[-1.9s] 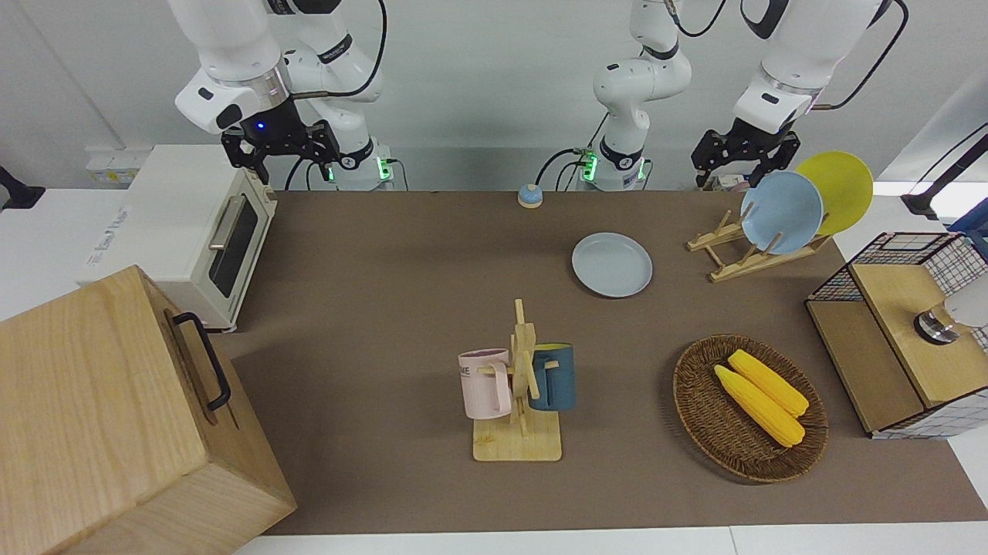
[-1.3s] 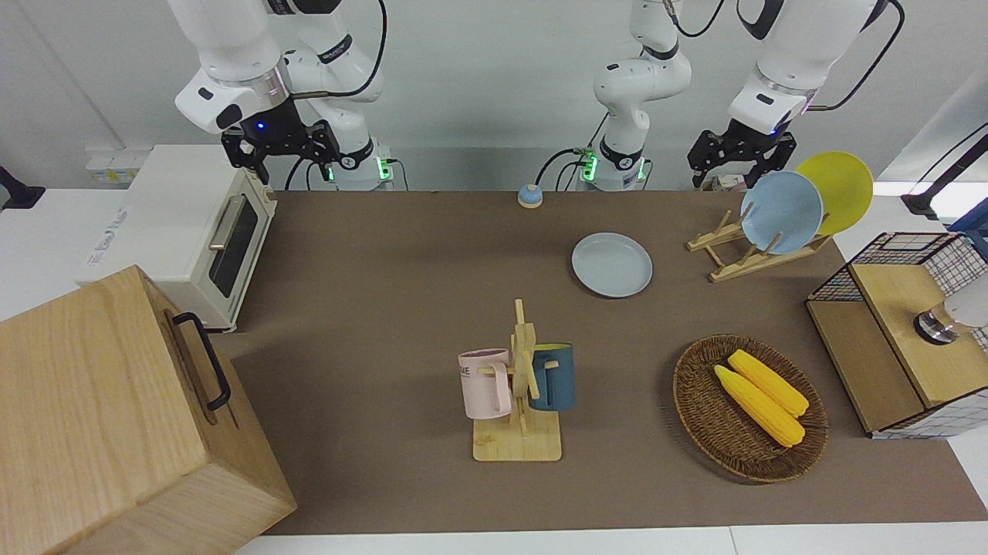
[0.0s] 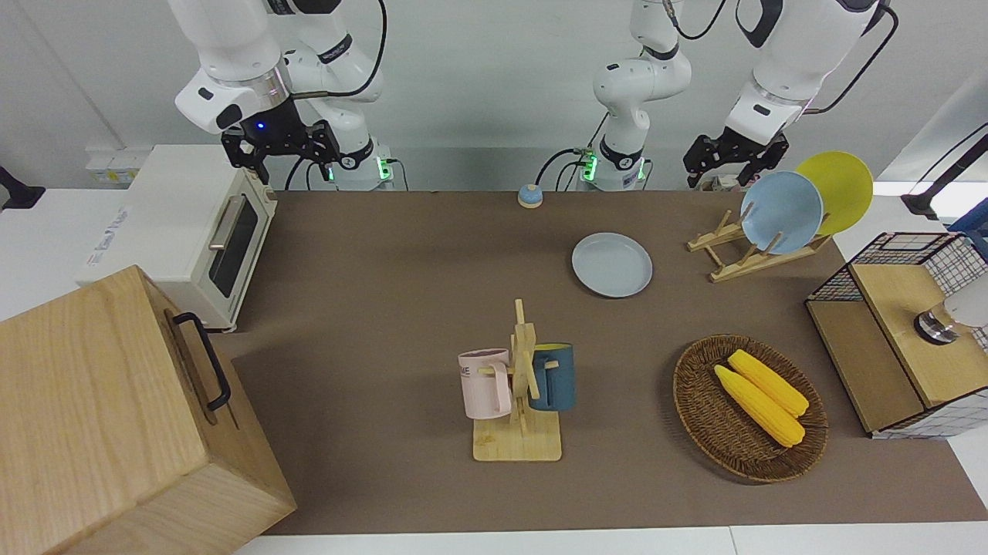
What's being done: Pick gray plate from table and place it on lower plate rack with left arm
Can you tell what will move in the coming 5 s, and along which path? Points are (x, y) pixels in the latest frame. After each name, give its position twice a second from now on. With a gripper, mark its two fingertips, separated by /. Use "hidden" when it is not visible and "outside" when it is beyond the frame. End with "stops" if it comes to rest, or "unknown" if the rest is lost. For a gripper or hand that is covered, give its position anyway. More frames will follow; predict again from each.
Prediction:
robot's left gripper: (693, 184)/(740, 182) (684, 186)/(729, 184) (673, 193)/(715, 190) (662, 217)/(702, 214) (649, 235)/(687, 232) (639, 247)/(675, 244) (631, 256)/(666, 254) (625, 259)/(659, 258) (636, 262)/(646, 262) (641, 262)/(643, 262) (646, 264)/(647, 264)

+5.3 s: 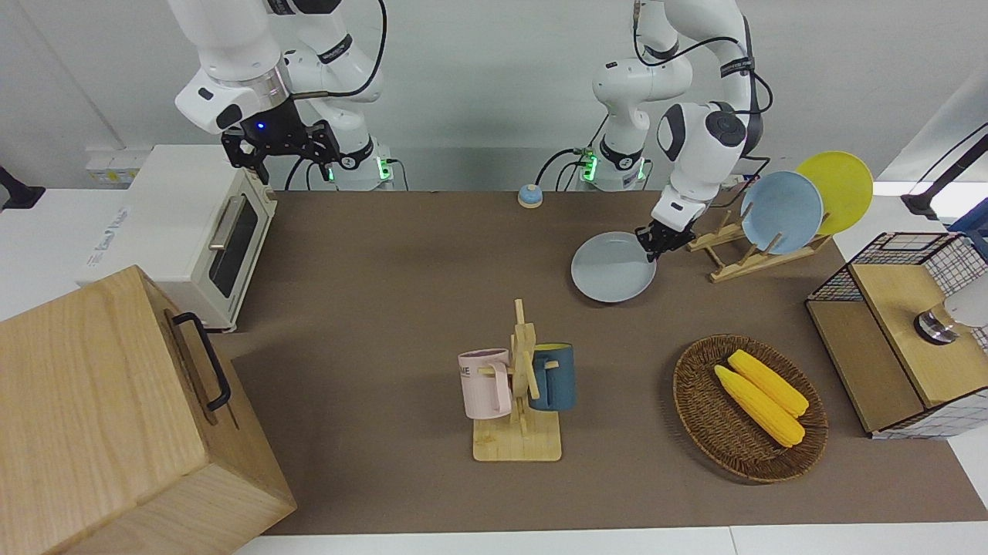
gray plate: (613, 267) (624, 241) (634, 217) (646, 207) (679, 203) (716, 195) (739, 193) (750, 201) (745, 215) (739, 227) (735, 234)
robot's left gripper: (651, 259)/(652, 259) (664, 239)/(665, 239) (677, 207)/(679, 207) (687, 199)/(689, 199) (724, 189)/(726, 188) (762, 172)/(764, 171) (782, 166)/(784, 165) (788, 176)/(791, 176) (779, 193)/(781, 192) (771, 206)/(773, 205) (769, 214)/(771, 213)

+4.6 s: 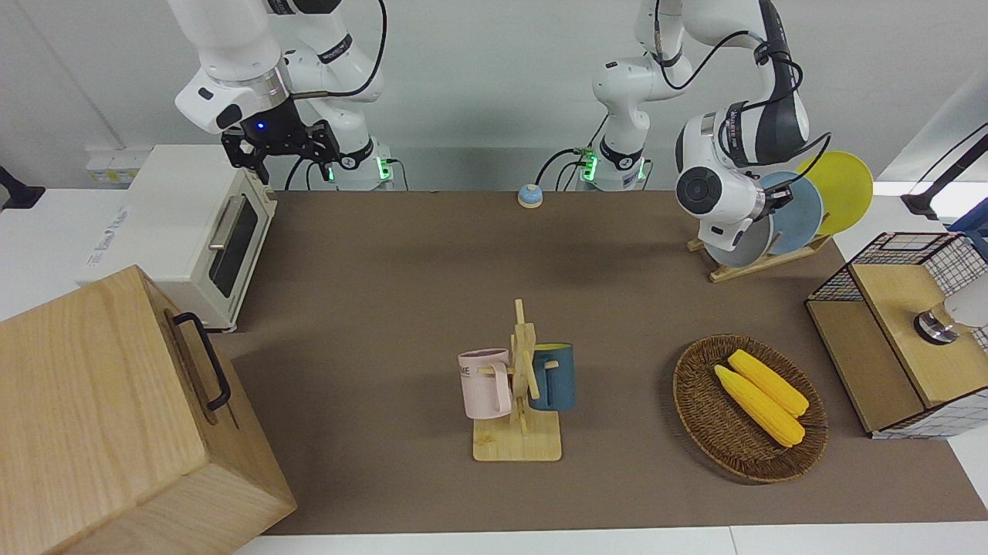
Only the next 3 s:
robot's left gripper: (770, 209)/(772, 208) (767, 215)/(774, 213) (754, 220)/(788, 207) (738, 222)/(782, 206) (702, 218)/(748, 207) (684, 205)/(731, 202) (692, 196)/(742, 196)

